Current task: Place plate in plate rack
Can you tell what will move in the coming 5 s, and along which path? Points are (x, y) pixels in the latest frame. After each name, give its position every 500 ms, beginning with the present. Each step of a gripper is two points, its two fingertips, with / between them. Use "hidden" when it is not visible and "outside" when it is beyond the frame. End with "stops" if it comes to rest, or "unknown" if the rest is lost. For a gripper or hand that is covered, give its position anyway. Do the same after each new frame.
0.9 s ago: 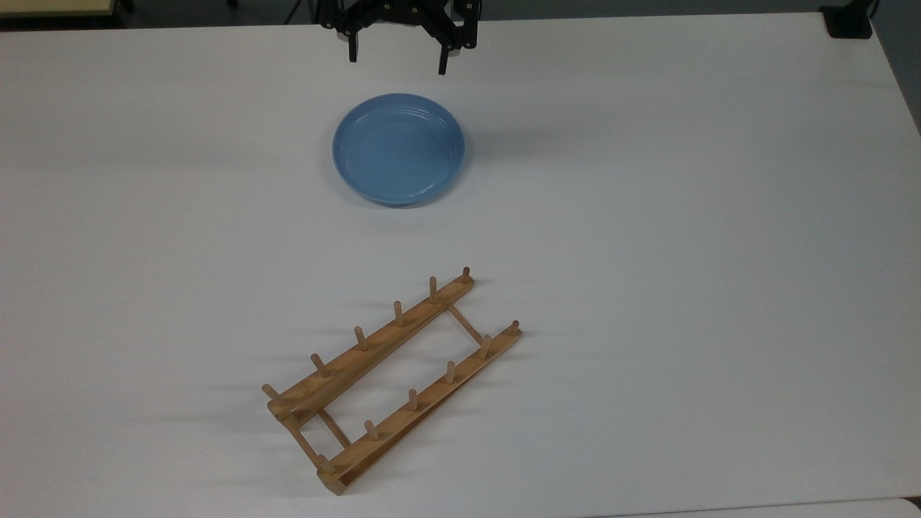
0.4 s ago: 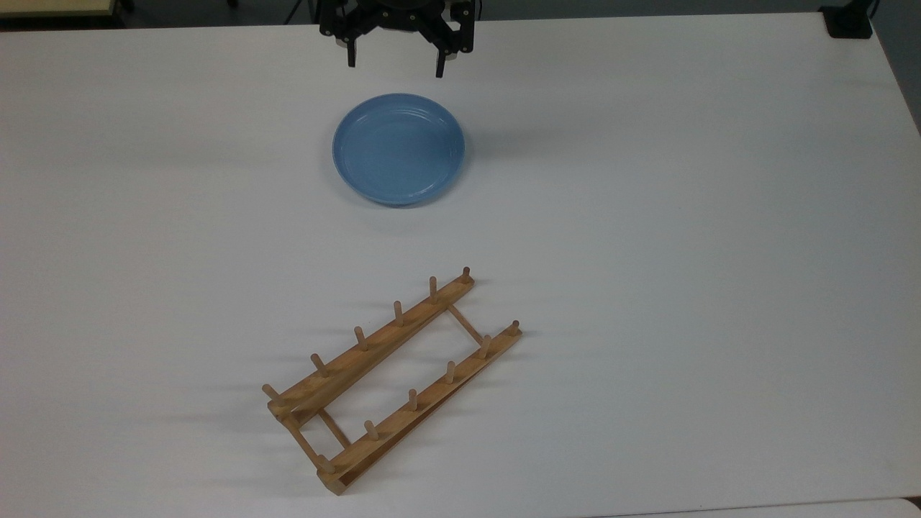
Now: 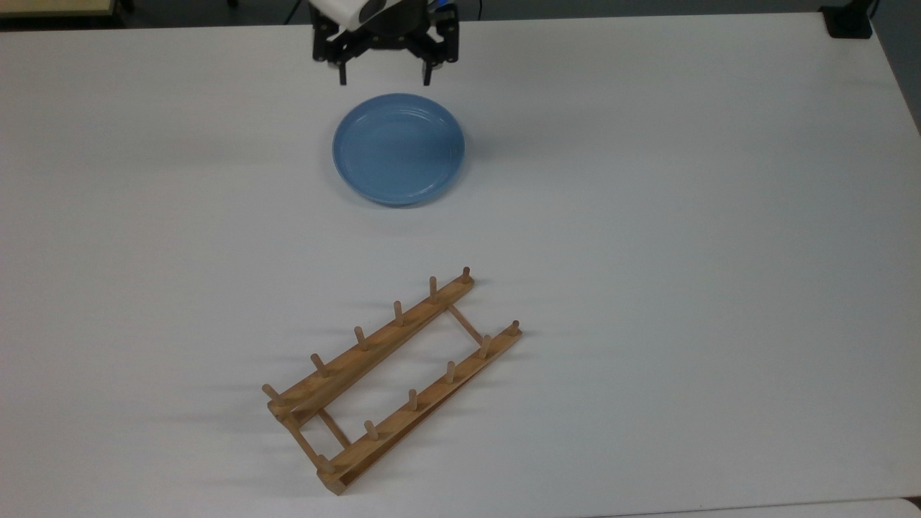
blue plate: (399, 150) (399, 150) (399, 150) (402, 151) (409, 179) (430, 183) (408, 253) (384, 321) (387, 351) (401, 360) (408, 360)
gripper: (346, 80)/(422, 81) (299, 140)/(354, 125) (332, 173)/(355, 165) (342, 179)/(350, 176) (341, 185)/(345, 183) (343, 160)/(347, 160) (318, 203)/(322, 204) (307, 254)/(311, 256) (312, 286)/(316, 288) (323, 302)/(327, 304) (344, 303)/(354, 307)

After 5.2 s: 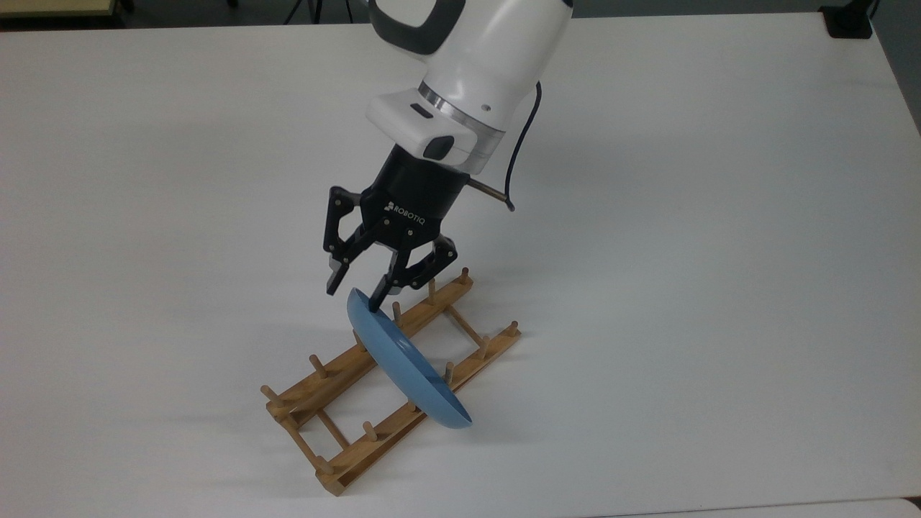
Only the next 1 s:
gripper: (332, 293)/(367, 308) (357, 228)/(435, 261) (382, 135)/(462, 149)

